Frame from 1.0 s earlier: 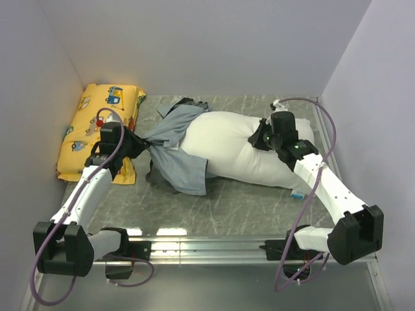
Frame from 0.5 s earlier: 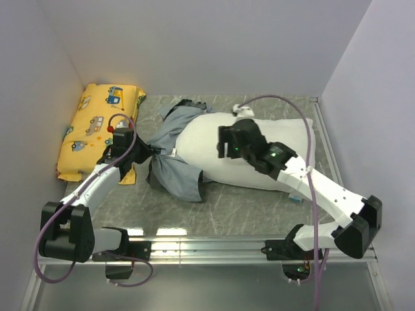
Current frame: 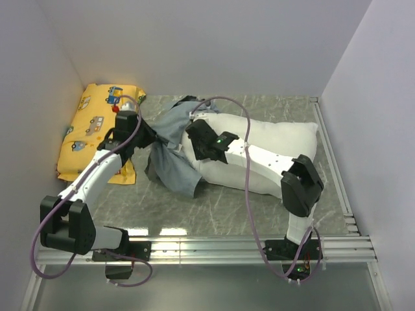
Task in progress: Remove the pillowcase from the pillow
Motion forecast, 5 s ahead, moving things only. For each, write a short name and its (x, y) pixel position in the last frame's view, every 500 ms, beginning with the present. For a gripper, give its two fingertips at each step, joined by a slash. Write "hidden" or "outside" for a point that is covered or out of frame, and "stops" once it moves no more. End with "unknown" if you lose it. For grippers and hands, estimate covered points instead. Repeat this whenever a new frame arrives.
white pillow: (246, 152) (249, 152) (250, 151) (251, 155) (256, 163) (261, 170) (261, 169) (262, 170) (258, 171) (248, 178) (250, 162)
blue-grey pillowcase: (175, 146) (177, 137) (179, 129) (182, 123) (185, 130) (187, 137) stops
robot's left gripper: (156, 137)/(158, 135) (163, 142)/(181, 138) (185, 170)/(204, 168) (151, 145)/(151, 145) (140, 137)/(140, 137) (146, 133)/(159, 124) (179, 159)/(198, 157) (170, 152)/(170, 152) (157, 146)/(157, 146) (163, 152)/(163, 152) (157, 140)/(157, 140)
robot's right gripper: (201, 153)/(201, 153) (207, 138)/(207, 138) (211, 137)/(211, 137) (217, 131)/(217, 131) (224, 149)/(224, 149) (231, 149)/(231, 149) (229, 145)/(229, 145) (231, 146)/(231, 146) (236, 152)/(236, 152) (227, 147)/(227, 147) (237, 140)/(237, 140)

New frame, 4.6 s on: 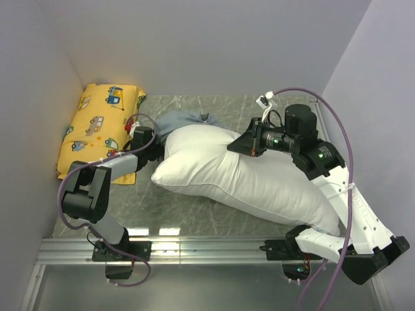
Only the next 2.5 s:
white pillow: (248, 178) (250, 158) (251, 137) (253, 121) (254, 145) (255, 161)
blue-grey pillowcase: (187, 136) (189, 138) (192, 141) (194, 143) (188, 146) (185, 149)
robot's left gripper: (164, 150)/(164, 150) (157, 139)/(157, 139) (160, 146)/(160, 146) (163, 145)/(163, 145) (151, 144)/(164, 136) (143, 135)/(160, 130)
robot's right gripper: (228, 146)/(228, 146) (238, 141)/(238, 141) (243, 119)/(243, 119) (252, 100)/(252, 100) (226, 135)/(226, 135) (228, 125)/(245, 127)

